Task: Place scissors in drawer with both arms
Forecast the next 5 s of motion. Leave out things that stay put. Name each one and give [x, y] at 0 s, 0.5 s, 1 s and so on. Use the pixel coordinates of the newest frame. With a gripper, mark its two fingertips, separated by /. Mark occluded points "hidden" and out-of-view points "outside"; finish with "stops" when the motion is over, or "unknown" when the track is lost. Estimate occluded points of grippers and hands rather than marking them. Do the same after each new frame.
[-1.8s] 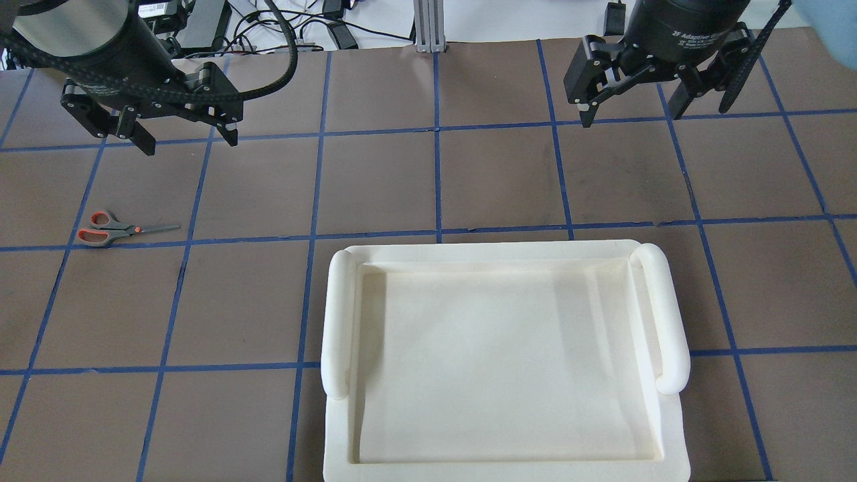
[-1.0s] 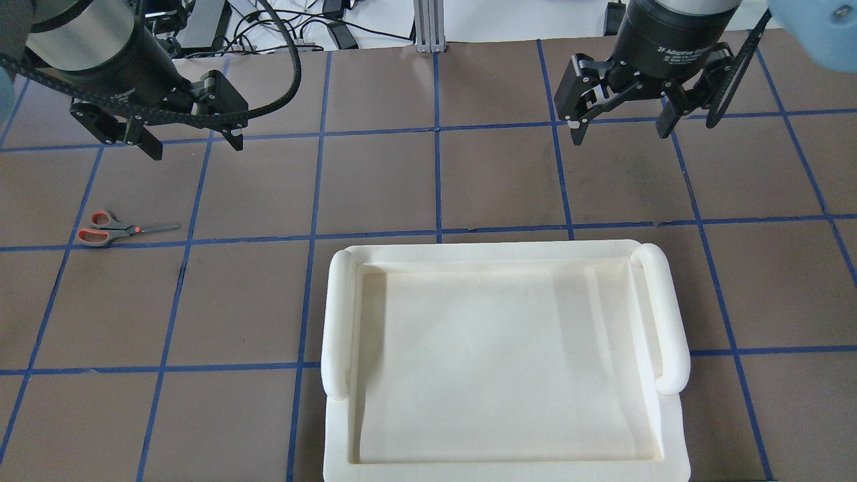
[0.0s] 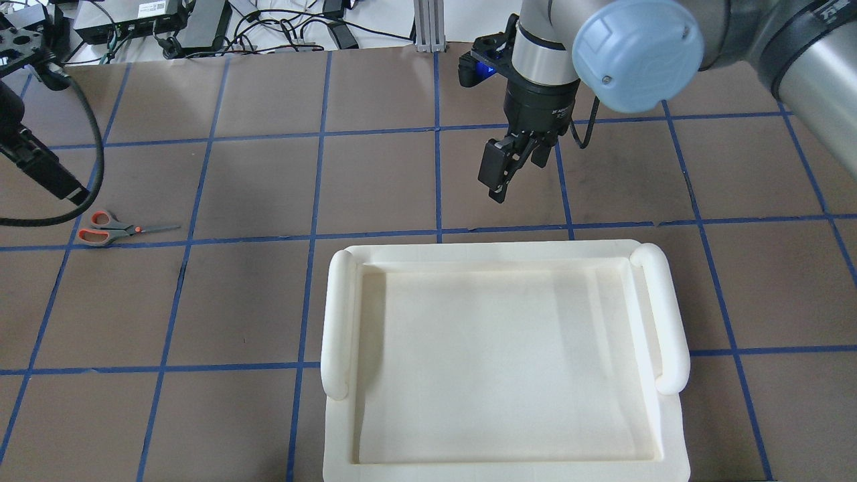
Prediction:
orange and grey scissors: [122, 229] [122, 229] [122, 229] [122, 229] [122, 229] [122, 229] [122, 229] [122, 230] [121, 232] [114, 231] [106, 223]
robot's left gripper: [39, 173]/[60, 213] [41, 183]/[41, 228] [72, 196]/[62, 238] [91, 198]/[74, 237] [106, 205]/[89, 241] [116, 215]/[105, 250] [122, 218]/[111, 252] [124, 222]/[114, 251] [125, 226]/[117, 249] [122, 227]/[116, 242] [113, 220]/[108, 234]
robot's right gripper: [496, 199]/[531, 166] [459, 219]/[483, 183] [461, 234]/[470, 193] [482, 248]/[472, 209] [486, 254]/[474, 216] [485, 257]/[475, 221] [480, 257]/[476, 220] [479, 265]/[476, 228] [477, 269]/[475, 233] [471, 250]/[471, 211] [469, 214]/[466, 170]

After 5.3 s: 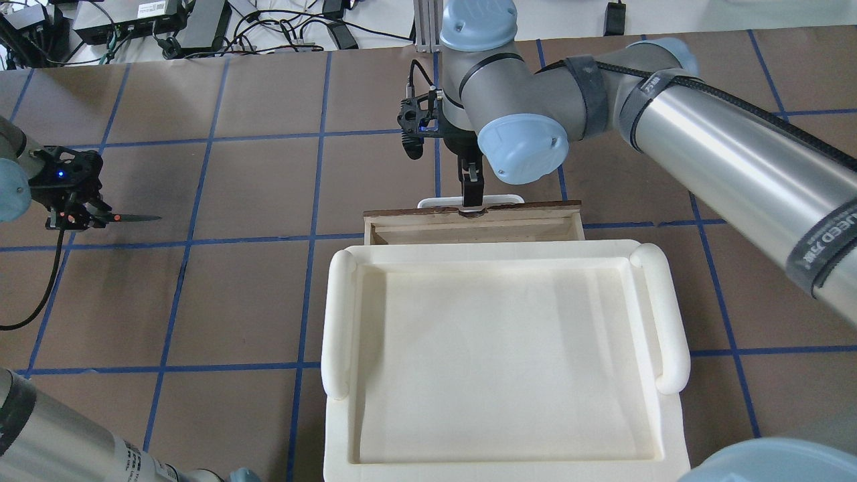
orange and grey scissors: [102, 217] [99, 201] [120, 189] [162, 186] [202, 189] [207, 189] [209, 190] [210, 191] [210, 191] [236, 186] [317, 182]
wooden drawer with white handle: [474, 257] [473, 250] [473, 249] [473, 249] [473, 249] [473, 249] [472, 238] [470, 223] [469, 216] stops
robot's left gripper: [110, 212]/[105, 226] [110, 198]/[104, 213] [127, 176]/[121, 192] [168, 181]/[165, 199] [209, 182]/[208, 201] [213, 183]/[213, 201] [213, 184]/[213, 202] [214, 184]/[213, 203] [214, 184]/[214, 203] [238, 179]/[237, 197] [332, 169]/[333, 187]
robot's right gripper: [470, 202]/[465, 157] [469, 189]/[462, 143] [472, 179]/[466, 133] [477, 186]/[471, 143] [478, 196]/[471, 156] [480, 202]/[471, 163] [481, 186]/[472, 145] [481, 171]/[473, 130] [486, 153]/[480, 112] [520, 112]/[521, 64] [585, 95]/[613, 51]

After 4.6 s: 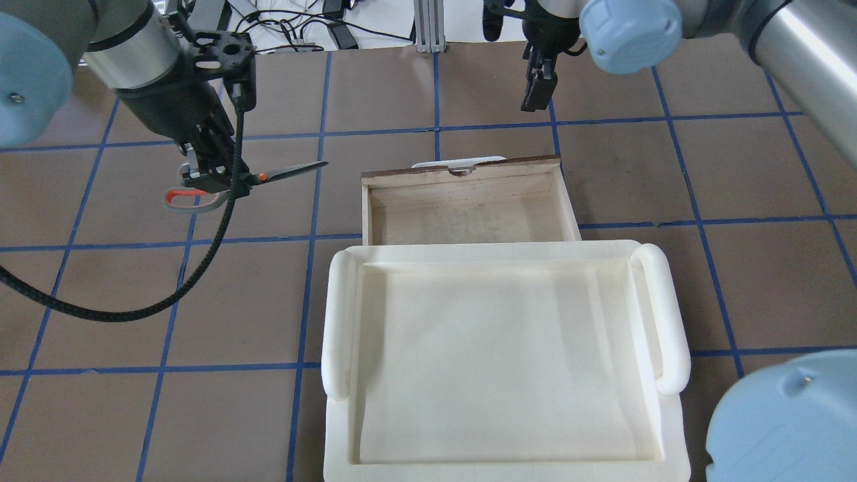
orange and grey scissors: [241, 185] [336, 182] [400, 181] [426, 203] [452, 226] [456, 232] stops
robot's left gripper: [256, 175]/[256, 193] [349, 171]/[351, 189] [418, 182]/[422, 199] [450, 206]/[454, 223] [453, 228]/[456, 245] [452, 234]/[455, 251] [449, 215]/[458, 255] [419, 152]/[434, 205] [308, 123]/[338, 176] [230, 131]/[292, 159] [170, 142]/[241, 144]
robot's right gripper: [534, 104]/[540, 57] [591, 96]/[626, 54] [627, 98]/[684, 73] [629, 99]/[703, 94] [600, 112]/[679, 112] [600, 119]/[679, 119] stops

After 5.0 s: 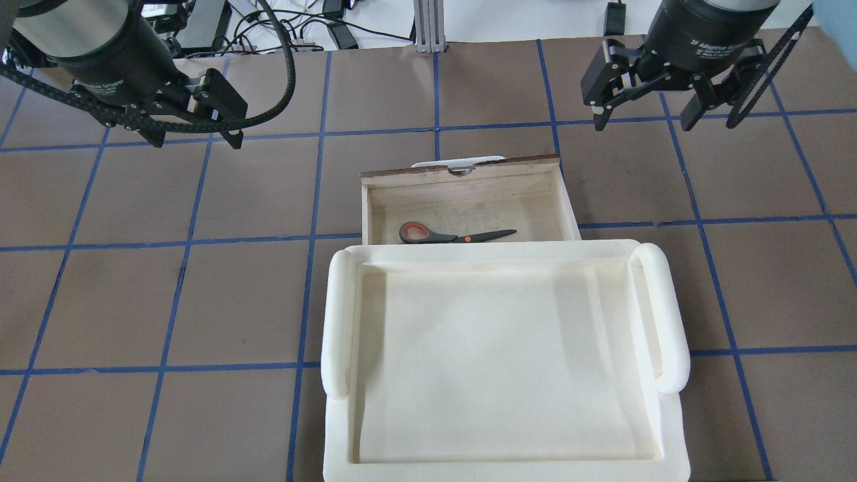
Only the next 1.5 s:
robot's left gripper: [169, 143]/[240, 144] [165, 154]/[236, 152] [166, 158]/[237, 157] [168, 164]/[239, 163]

